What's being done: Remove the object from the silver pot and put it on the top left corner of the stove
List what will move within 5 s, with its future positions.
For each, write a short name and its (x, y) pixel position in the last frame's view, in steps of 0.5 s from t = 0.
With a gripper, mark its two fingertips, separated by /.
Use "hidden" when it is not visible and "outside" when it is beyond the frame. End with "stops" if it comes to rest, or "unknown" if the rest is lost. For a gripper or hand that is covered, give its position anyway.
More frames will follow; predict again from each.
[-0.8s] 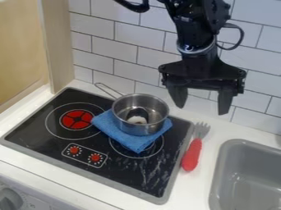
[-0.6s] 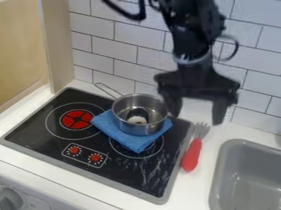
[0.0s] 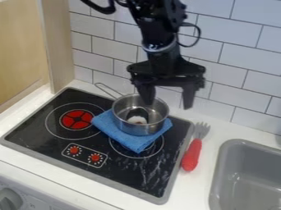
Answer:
toy sushi roll: (137, 118) (137, 118) (137, 118) (140, 118) (140, 118) (140, 118) (142, 94) (117, 72) (90, 73) (70, 80) (63, 90)
black robot gripper: (149, 105)/(187, 109) (135, 101)/(170, 102) (131, 106)/(164, 107) (128, 116)/(160, 117) (129, 118)/(155, 120) (130, 121)/(152, 121) (131, 97)/(154, 98) (105, 75)/(128, 76) (79, 76)/(101, 77) (59, 84)/(80, 83) (53, 93)/(73, 92)

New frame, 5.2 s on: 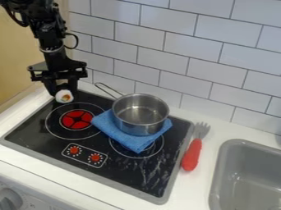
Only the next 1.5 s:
black robot gripper: (54, 96)/(74, 95) (44, 99)/(74, 95) (41, 83)/(74, 81) (49, 65)/(84, 64)

